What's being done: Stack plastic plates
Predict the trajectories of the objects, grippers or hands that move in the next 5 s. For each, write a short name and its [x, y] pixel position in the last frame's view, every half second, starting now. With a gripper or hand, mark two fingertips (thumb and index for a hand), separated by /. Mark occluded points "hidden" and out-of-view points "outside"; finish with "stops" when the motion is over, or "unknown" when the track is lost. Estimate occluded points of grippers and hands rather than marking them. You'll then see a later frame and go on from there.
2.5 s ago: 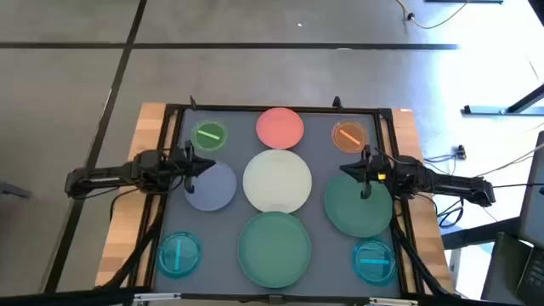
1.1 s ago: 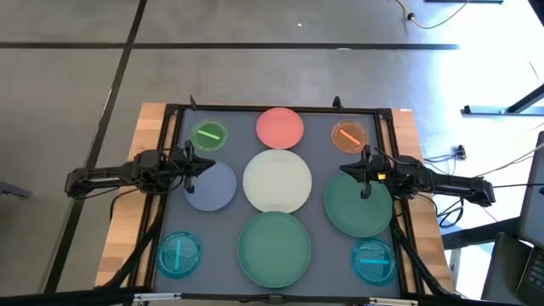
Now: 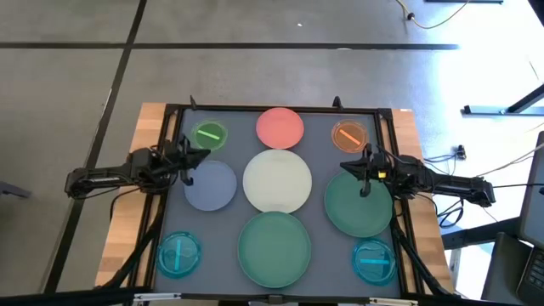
large dark green plate: [359, 203] [359, 203] [359, 203] [359, 203] [359, 203] [359, 203] [359, 203] [359, 203] [357, 204] [350, 208] [342, 204]
robot's left gripper: [210, 150]/[210, 150] [202, 140]/[202, 140] [204, 143]/[204, 143] [213, 142]/[213, 142] [224, 146]/[224, 146] stops
robot's right gripper: [341, 165]/[341, 165] [341, 160]/[341, 160] [332, 161]/[332, 161] [319, 169]/[319, 169] [325, 175]/[325, 175] [334, 182]/[335, 171] [336, 184]/[334, 172] [334, 181]/[333, 173] [335, 183]/[333, 176] [337, 179]/[336, 179] [336, 171]/[336, 171]

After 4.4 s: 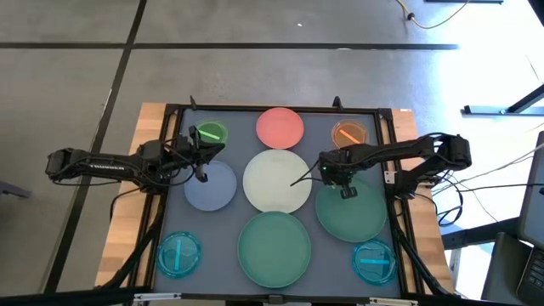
large dark green plate: [351, 208] [348, 207] [321, 188] [294, 170] [286, 174] [283, 179] stops
robot's left gripper: [224, 145]/[224, 145] [224, 145]/[224, 145] [224, 145]/[224, 145] [224, 145]/[224, 145] [224, 145]/[224, 145] [228, 148]/[228, 148] [254, 168]/[254, 168] [259, 218]/[259, 218] [255, 223]/[256, 227] [255, 213]/[257, 219] [254, 215]/[256, 221]
robot's right gripper: [336, 180]/[336, 180] [337, 173]/[337, 173] [325, 150]/[325, 150] [305, 133]/[305, 133] [296, 147]/[296, 147] [293, 158]/[295, 150] [301, 218]/[299, 208] [312, 242]/[308, 231] stops

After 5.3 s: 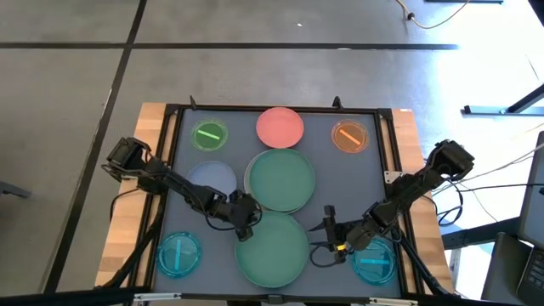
large green plate: [272, 250] [266, 255] [275, 215] [285, 176] [280, 183] [276, 187] stops
lavender blue plate: [210, 185] [210, 185] [210, 185] [210, 185] [210, 185] [210, 185] [210, 185] [211, 185] [220, 179] [242, 178] [267, 184]
robot's left gripper: [256, 217]/[257, 220] [260, 219]/[260, 219] [263, 181]/[263, 182] [263, 153]/[263, 153] [257, 162]/[260, 167] [244, 166]/[247, 171] [226, 203]/[227, 208] [224, 205]/[225, 210] [222, 203]/[222, 204] [251, 206]/[251, 206] [263, 208]/[263, 208]
robot's right gripper: [311, 243]/[309, 232] [311, 243]/[309, 232] [310, 240]/[309, 229] [310, 239]/[309, 228] [311, 238]/[309, 227] [309, 232]/[309, 221] stops

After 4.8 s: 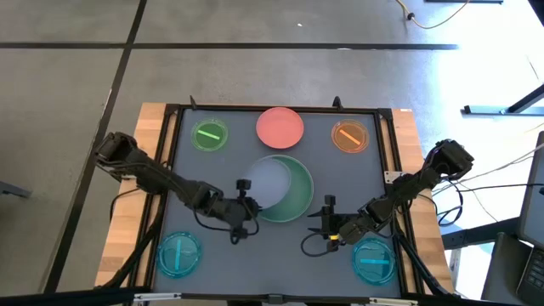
pink plate: [280, 128] [280, 128] [280, 128] [280, 128] [280, 128] [280, 128] [281, 129] [286, 137] [287, 137] [293, 135] [300, 133]
hand of person in long white sleeves on the left: outside outside outside outside outside outside [8, 61]/[18, 46] [53, 11]/[60, 1] outside outside outside
robot's left gripper: [262, 209]/[262, 210] [265, 209]/[265, 210] [267, 211]/[267, 218] [262, 184]/[262, 194] [262, 162]/[263, 171] [261, 158]/[263, 167] stops
robot's right gripper: [308, 228]/[308, 217] [307, 225]/[307, 214] [302, 212]/[304, 202] [295, 164]/[300, 156] [302, 133]/[309, 128] [300, 129]/[307, 126] [298, 134]/[305, 131] [303, 131]/[304, 131] [306, 129]/[306, 129] [312, 123]/[312, 123] [319, 118]/[319, 118]

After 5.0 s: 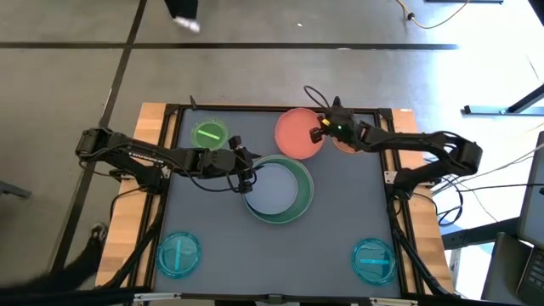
pink plate: [300, 133] [293, 143] [280, 178] [276, 188] stops
small translucent green plate: [209, 135] [209, 135] [209, 135] [209, 135] [209, 135] [210, 135] [217, 137] [223, 139] [232, 144] [249, 163] [265, 182]
hand of person in short sleeves on the right: outside [1, 128]/[6, 127] [31, 31]/[39, 28] outside outside outside outside outside outside outside outside
robot's left gripper: [261, 157]/[263, 166] [261, 157]/[263, 165] [260, 153]/[263, 161] [258, 156]/[260, 164] [221, 151]/[225, 157] [217, 148]/[220, 153] [215, 144]/[218, 148] [217, 149]/[217, 149] [234, 160]/[234, 160] [256, 196]/[256, 196] [263, 201]/[263, 202]
robot's right gripper: [319, 118]/[319, 118] [311, 125]/[311, 125] [292, 153]/[292, 153] [283, 164]/[284, 163] [284, 169]/[286, 159] [288, 170]/[290, 160] [288, 170]/[290, 160] [288, 170]/[291, 160] [298, 178]/[299, 167] [314, 193]/[313, 182] [319, 195]/[320, 184]

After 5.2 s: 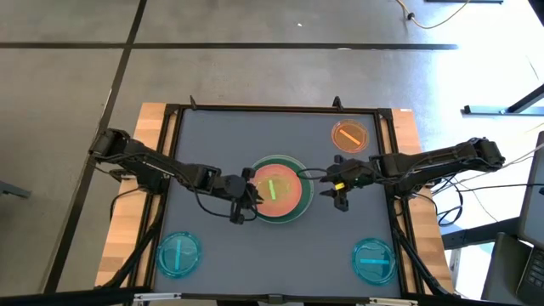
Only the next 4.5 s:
small translucent orange plate: [350, 136] [350, 136] [350, 136] [350, 136] [345, 136] [324, 140] [300, 161] [280, 187] stops
robot's left gripper: [263, 200]/[262, 203] [260, 205]/[257, 213] [260, 203]/[258, 210] [260, 199]/[259, 206] [260, 198]/[259, 206] [261, 194]/[260, 202] [259, 198]/[258, 205] [248, 214]/[247, 222] [246, 216]/[246, 224] [245, 221]/[244, 229]
robot's right gripper: [320, 193]/[321, 182] [328, 166]/[334, 157] [331, 150]/[339, 143] [335, 146]/[340, 142] [337, 144]/[338, 144] [318, 150]/[318, 150] [289, 188]/[289, 188] [286, 207]/[286, 207] [292, 218]/[291, 207] [332, 263]/[332, 251]

